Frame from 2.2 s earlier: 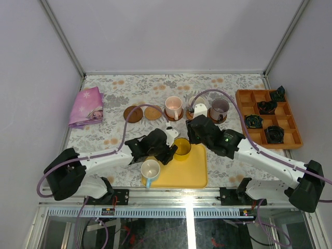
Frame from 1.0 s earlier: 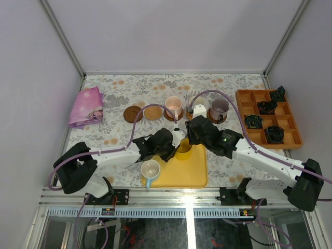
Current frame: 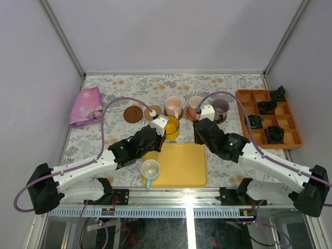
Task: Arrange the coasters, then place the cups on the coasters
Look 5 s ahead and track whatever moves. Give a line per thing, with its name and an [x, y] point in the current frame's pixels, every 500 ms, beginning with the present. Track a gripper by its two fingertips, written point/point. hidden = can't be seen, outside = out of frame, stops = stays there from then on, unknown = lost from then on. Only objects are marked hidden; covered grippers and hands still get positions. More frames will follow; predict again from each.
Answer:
yellow mug: [171, 128] [152, 114] [149, 105] [151, 105] [152, 106] [151, 105] [151, 106] stops
robot's left gripper: [164, 137]/[166, 138] [148, 125]/[149, 125] [146, 115]/[148, 115] [149, 114]/[151, 114] [150, 114]/[151, 114] [149, 113]/[150, 113] [149, 114]/[151, 114] [149, 115]/[151, 115] [150, 114]/[151, 114] [148, 113]/[154, 113] [145, 111]/[153, 111]
robot's right gripper: [194, 132]/[200, 131] [197, 131]/[201, 130] [196, 127]/[201, 126] [201, 125]/[208, 124] [201, 125]/[208, 124] [200, 125]/[207, 124] [199, 126]/[206, 125] stops

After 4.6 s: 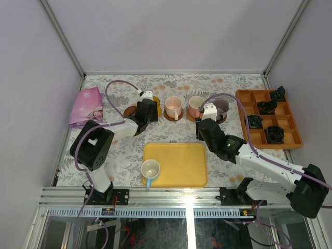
light blue mug: [150, 172] [150, 172] [150, 172] [150, 172] [150, 172] [150, 172] [150, 172] [152, 168] [163, 156] [172, 150] [174, 149]
robot's left gripper: [147, 113]/[154, 113] [144, 111]/[152, 111] [142, 115]/[150, 114] [140, 115]/[150, 114] [131, 125]/[141, 122] [124, 136]/[136, 131] [121, 138]/[135, 133] [121, 139]/[134, 134] [129, 137]/[143, 135] [148, 141]/[160, 145] [166, 151]/[176, 161]
robot's right gripper: [198, 127]/[205, 126] [197, 128]/[204, 126] [197, 127]/[204, 126] [195, 129]/[201, 128] [172, 143]/[178, 138] [159, 159]/[164, 151] [153, 163]/[158, 157] [156, 159]/[157, 159] [171, 148]/[172, 148] [178, 145]/[184, 143] [177, 142]/[186, 138]

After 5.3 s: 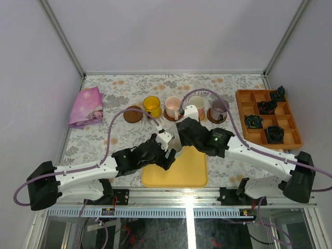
light blue mug: [175, 148] [175, 148] [175, 148] [173, 148] [164, 149] [158, 151] [153, 153] [151, 154] [149, 153] [150, 153] [152, 153]
robot's left gripper: [164, 150]/[175, 159] [163, 150]/[172, 157] [165, 152]/[171, 158] [167, 154]/[169, 155] [163, 148]/[165, 149] [154, 137]/[156, 138] [146, 133]/[160, 137] [136, 132]/[146, 132] [140, 138]/[151, 139] [139, 140]/[144, 140] [143, 142]/[145, 142]
robot's right gripper: [182, 136]/[191, 133] [194, 130]/[204, 128] [197, 130]/[207, 128] [196, 130]/[207, 129] [197, 131]/[207, 129] [196, 131]/[206, 129] [196, 131]/[206, 130] [194, 132]/[204, 130] [191, 133]/[201, 131] stops

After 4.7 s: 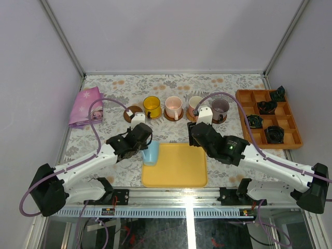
light blue mug: [150, 153] [154, 152] [158, 151] [160, 150] [164, 150] [166, 150] [166, 148] [168, 147] [172, 147] [179, 148] [184, 150]
robot's left gripper: [141, 141]/[144, 141] [144, 144]/[145, 144] [149, 143]/[150, 143] [149, 141]/[150, 141] [154, 142]/[155, 143] [156, 142]/[157, 143] [157, 141]/[157, 142] [157, 140]/[158, 141] [157, 132]/[162, 139] [163, 137]/[170, 147] [165, 146]/[173, 158]
robot's right gripper: [189, 133]/[199, 131] [189, 134]/[199, 131] [188, 133]/[198, 131] [183, 132]/[192, 129] [177, 132]/[184, 129] [173, 134]/[182, 131] [170, 139]/[179, 135] [172, 141]/[175, 140] [179, 142]/[180, 142] [187, 140]/[188, 140] [191, 143]/[191, 143]

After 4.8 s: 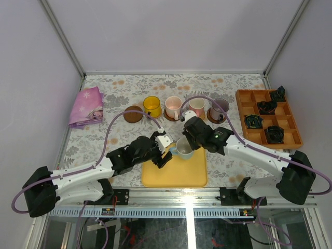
light blue mug: [184, 148] [183, 152] [182, 153] [182, 154] [178, 151] [167, 133] [145, 116] [129, 106] [129, 104] [132, 106] [131, 106]
robot's left gripper: [165, 146]/[173, 158] [168, 146]/[176, 158] [171, 151]/[175, 159] [173, 157]/[174, 158] [171, 153]/[172, 155] [161, 140]/[162, 141] [142, 127]/[143, 127] [128, 115]/[129, 115] [128, 109]/[129, 109] [130, 111]/[132, 111] [130, 111]/[131, 111]
robot's right gripper: [191, 142]/[191, 142] [189, 146]/[189, 145] [187, 146]/[188, 146] [187, 148]/[187, 148] [183, 146]/[191, 141] [193, 131]/[203, 128] [200, 130]/[210, 128] [205, 126]/[215, 125] stops

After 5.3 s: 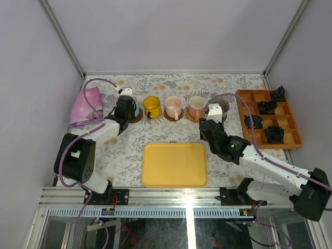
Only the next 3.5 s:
robot's left gripper: [129, 112]/[131, 112] [129, 113]/[130, 113] [124, 115]/[135, 114] [123, 116]/[134, 114] [120, 118]/[132, 116] [119, 118]/[131, 117] [117, 112]/[131, 108] [107, 116]/[122, 107]
robot's right gripper: [204, 128]/[214, 126] [203, 128]/[213, 127] [202, 128]/[213, 127] [202, 129]/[212, 127] [202, 128]/[212, 127] [201, 128]/[211, 127] [205, 124]/[223, 124] [224, 119]/[244, 124]

